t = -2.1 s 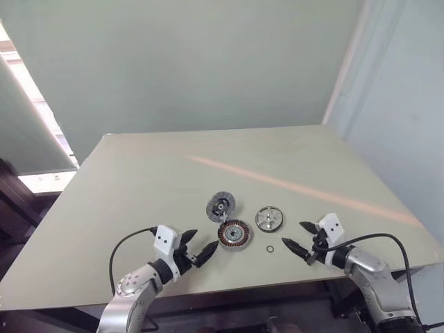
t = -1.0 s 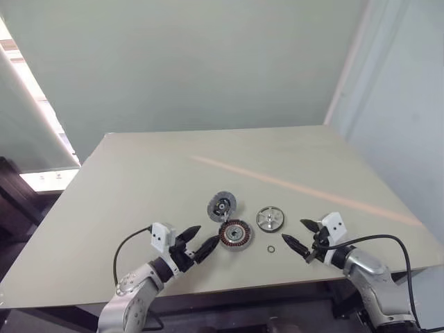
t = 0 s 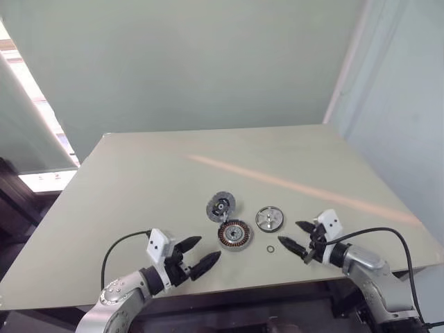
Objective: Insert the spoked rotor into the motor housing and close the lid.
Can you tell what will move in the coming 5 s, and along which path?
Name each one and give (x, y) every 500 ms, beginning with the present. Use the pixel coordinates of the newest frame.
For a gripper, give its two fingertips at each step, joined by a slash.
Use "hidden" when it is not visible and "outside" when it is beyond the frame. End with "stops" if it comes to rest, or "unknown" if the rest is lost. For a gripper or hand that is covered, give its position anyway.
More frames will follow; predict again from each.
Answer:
small metal ring: (271, 249) (271, 249) (271, 249) (271, 249) (271, 248) (267, 244) (252, 232) (239, 229) (234, 231) stops
left gripper: (202, 237)/(221, 251) (203, 240)/(223, 258) (209, 245)/(227, 266) (211, 249)/(227, 272) (211, 250)/(227, 273) (209, 249)/(225, 272) (205, 244)/(222, 266) (202, 240)/(220, 261) (200, 239)/(218, 260) stops
right gripper: (277, 237)/(295, 222) (264, 253)/(280, 235) (262, 255)/(278, 238) (262, 256)/(276, 240) (267, 250)/(274, 242) (264, 245)/(267, 241) (249, 234)/(252, 229) (236, 231)/(240, 226) (231, 233)/(235, 229) stops

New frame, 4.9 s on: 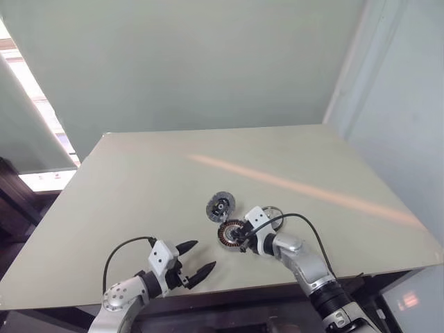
silver spoked rotor: (269, 219) (269, 219) (269, 219) (269, 219) (269, 219) (269, 219) (269, 219) (269, 219) (268, 219) (264, 215) (251, 203)
right gripper: (232, 235)/(235, 231) (230, 236)/(235, 230) (229, 237)/(236, 230) (228, 237)/(237, 228) (230, 235)/(236, 229) (237, 231)/(240, 227) (258, 219)/(261, 220) (275, 213)/(277, 217) (266, 213)/(269, 218) (270, 214)/(273, 219) (261, 203)/(264, 210)

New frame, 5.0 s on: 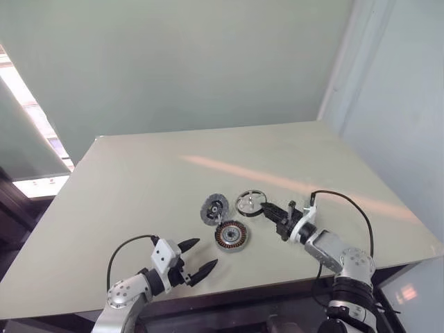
silver spoked rotor: (251, 203) (230, 220) (230, 223) (230, 227) (230, 230) stops
right gripper: (261, 203)/(264, 210) (241, 219)/(243, 225) (239, 221)/(241, 227) (238, 225)/(241, 231) (234, 225)/(239, 232) (230, 222)/(237, 231) (232, 228)/(237, 232) (233, 235)/(237, 233) (232, 234)/(236, 228) (235, 232)/(241, 222) (243, 254)/(253, 223)

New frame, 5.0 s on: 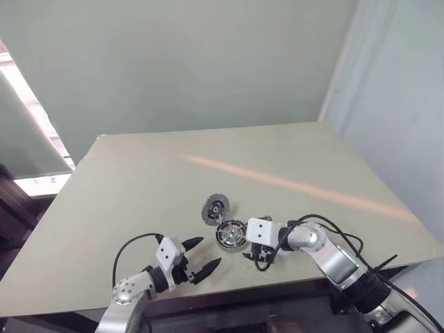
silver spoked rotor: (231, 234) (231, 234) (231, 234) (231, 234) (231, 234) (231, 234) (233, 233) (232, 233) (230, 237) (224, 243) (224, 243)
motor housing with copper coils: (232, 237) (232, 237) (232, 237) (232, 237) (232, 237) (232, 236) (233, 235) (232, 235) (230, 239) (224, 246) (224, 246)
grey hinged lid: (215, 210) (215, 210) (215, 210) (215, 210) (215, 210) (217, 209) (225, 207) (227, 208) (232, 210) (240, 218) (242, 218)
left gripper: (204, 237)/(221, 258) (203, 247)/(204, 249) (202, 245)/(203, 247) (203, 246)/(204, 248) (204, 246)/(205, 249) (206, 247)/(206, 249) (207, 248)/(208, 250) (208, 248)/(209, 250) (199, 243)/(200, 246) (190, 245)/(191, 247) (193, 245)/(194, 247)
right gripper: (243, 254)/(253, 223) (243, 249)/(240, 230) (241, 249)/(239, 230) (241, 249)/(238, 231) (240, 250)/(238, 231) (240, 250)/(239, 230) (239, 249)/(243, 225) (238, 249)/(243, 224) (228, 255)/(238, 228) (214, 255)/(234, 234) (213, 254)/(234, 234)

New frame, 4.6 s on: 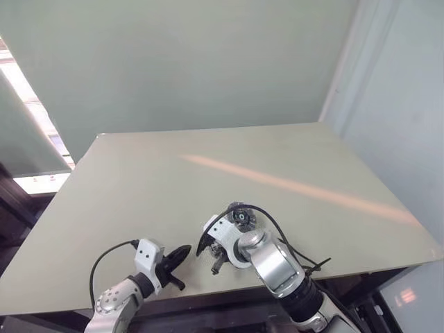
grey hinged lid: (241, 218) (242, 218) (243, 219) (243, 219) hidden hidden (238, 224) (231, 232) (223, 239) stops
right gripper: (214, 255)/(234, 234) (213, 253)/(234, 235) (211, 252)/(235, 236) (209, 250)/(232, 233) (203, 244)/(224, 227) (197, 239)/(215, 220) (208, 222)/(225, 208) (215, 230)/(230, 215) (222, 237)/(234, 223) (222, 239)/(232, 221) (221, 241)/(229, 219)

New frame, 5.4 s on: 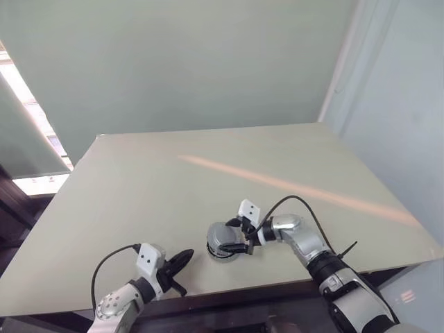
left gripper: (193, 249)/(194, 251) (194, 249)/(195, 251) (196, 248)/(197, 250) (197, 248)/(198, 250) (198, 247)/(200, 249) (199, 247)/(200, 249) (200, 247)/(201, 249) (200, 247)/(201, 249) (201, 247)/(202, 249) (203, 246)/(204, 248) (210, 243)/(211, 245)

